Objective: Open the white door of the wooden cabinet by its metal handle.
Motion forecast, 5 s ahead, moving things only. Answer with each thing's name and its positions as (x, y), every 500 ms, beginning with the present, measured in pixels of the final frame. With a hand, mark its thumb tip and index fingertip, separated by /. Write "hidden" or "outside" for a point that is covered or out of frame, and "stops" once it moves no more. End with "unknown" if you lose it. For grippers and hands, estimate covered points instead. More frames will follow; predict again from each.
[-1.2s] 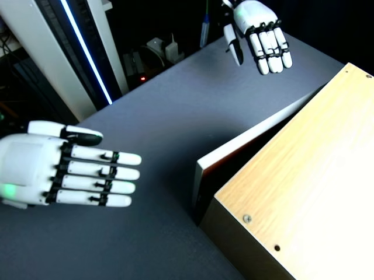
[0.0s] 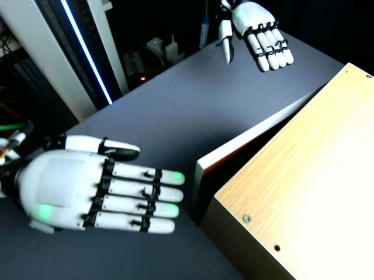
white cabinet door with brown inner face: (252, 155) (252, 154) (252, 154) (247, 144) (242, 132) (241, 126) (241, 120) (241, 114) (244, 105) (247, 95) (252, 89)
left robot hand: (139, 152)/(184, 178) (146, 153)/(191, 181) (153, 153)/(198, 184) (143, 136)/(189, 162) (135, 119)/(183, 132) (132, 119)/(182, 125) (136, 110)/(183, 116) (139, 101)/(184, 107) (146, 87)/(192, 86) (153, 73)/(200, 65) (165, 60)/(208, 50)

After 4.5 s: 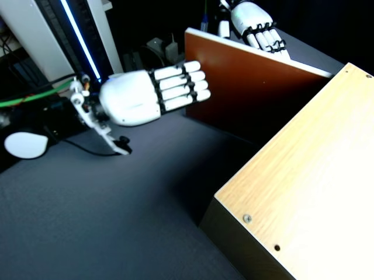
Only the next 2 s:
white cabinet door with brown inner face: (247, 95) (252, 89) (257, 84) stops
left robot hand: (153, 73)/(200, 65) (165, 60)/(208, 50) (174, 47)/(214, 36) (170, 50)/(212, 39) (158, 80)/(207, 75)

